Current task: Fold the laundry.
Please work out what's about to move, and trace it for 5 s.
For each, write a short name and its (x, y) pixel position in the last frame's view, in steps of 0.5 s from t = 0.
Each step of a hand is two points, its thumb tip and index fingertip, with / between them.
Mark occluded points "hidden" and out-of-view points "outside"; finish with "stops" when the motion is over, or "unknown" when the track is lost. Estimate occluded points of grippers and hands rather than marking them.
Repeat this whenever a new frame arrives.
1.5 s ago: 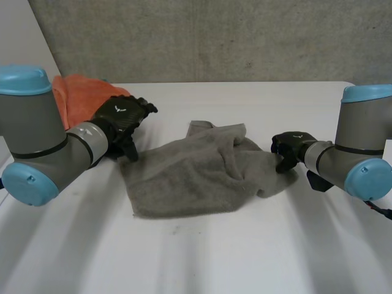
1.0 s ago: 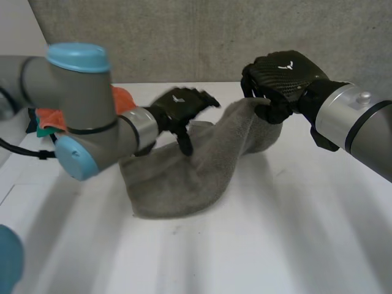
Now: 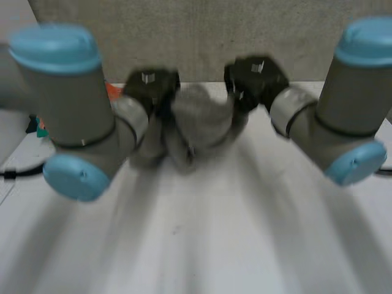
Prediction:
gray towel: (189, 127) (184, 141) (179, 156) (175, 170) (145, 142) (135, 107) (151, 139) (198, 169) (203, 178) (189, 143) (167, 80)
left robot hand: (169, 119)/(176, 104) (157, 129)/(167, 115) (145, 139)/(159, 125) (134, 149)/(151, 136) (117, 91)/(128, 77) (113, 40)/(118, 25) (125, 87)/(132, 70) (147, 168)/(151, 148) (141, 182)/(164, 146) outside outside
right robot hand: (238, 107)/(231, 96) (243, 133)/(222, 113) (248, 159)/(214, 130) (252, 186)/(205, 148) (238, 159)/(214, 134) (266, 78)/(256, 50) (210, 176)/(198, 164) (270, 157)/(261, 144) (296, 173)/(259, 160) outside outside

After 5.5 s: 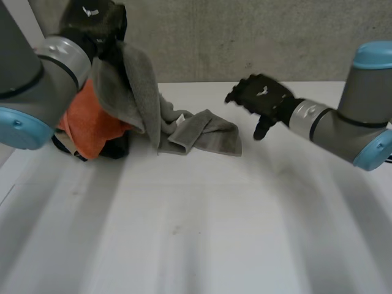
gray towel: (157, 109) (139, 98) (164, 71) (206, 37) (225, 58) (227, 141) (225, 141) (224, 142) (222, 142) (224, 142) (228, 137)
orange towel: (88, 113) (88, 113) (88, 113) (88, 113) (88, 113) (88, 113) (82, 113) (65, 114) (50, 115) stops
left robot hand: (115, 60)/(121, 46) outside outside outside outside (129, 169)/(144, 132) (104, 135)/(124, 92) (92, 132)/(113, 97) (88, 135)/(110, 107) (125, 176)/(150, 148) (115, 134)/(123, 118)
right robot hand: (257, 138)/(227, 101) (219, 155)/(200, 138) outside outside outside (338, 138)/(333, 127) (337, 134)/(331, 123) (332, 134)/(325, 123) (328, 134)/(320, 122) (336, 135)/(329, 123) (368, 130)/(359, 121)

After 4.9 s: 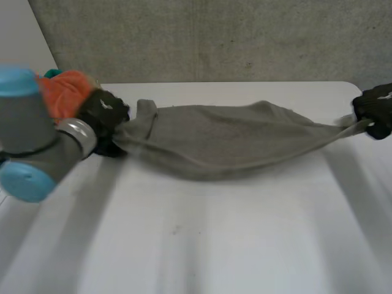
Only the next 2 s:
gray towel: (227, 137) (240, 137) (230, 120) (224, 119) (238, 178)
left robot hand: (118, 137)/(127, 121) (90, 113)/(91, 97) (99, 110)/(102, 96) (104, 120)/(108, 109) (90, 186)/(98, 171)
right robot hand: (368, 130)/(359, 121) outside outside (355, 114)/(349, 102) (385, 167)/(371, 154)

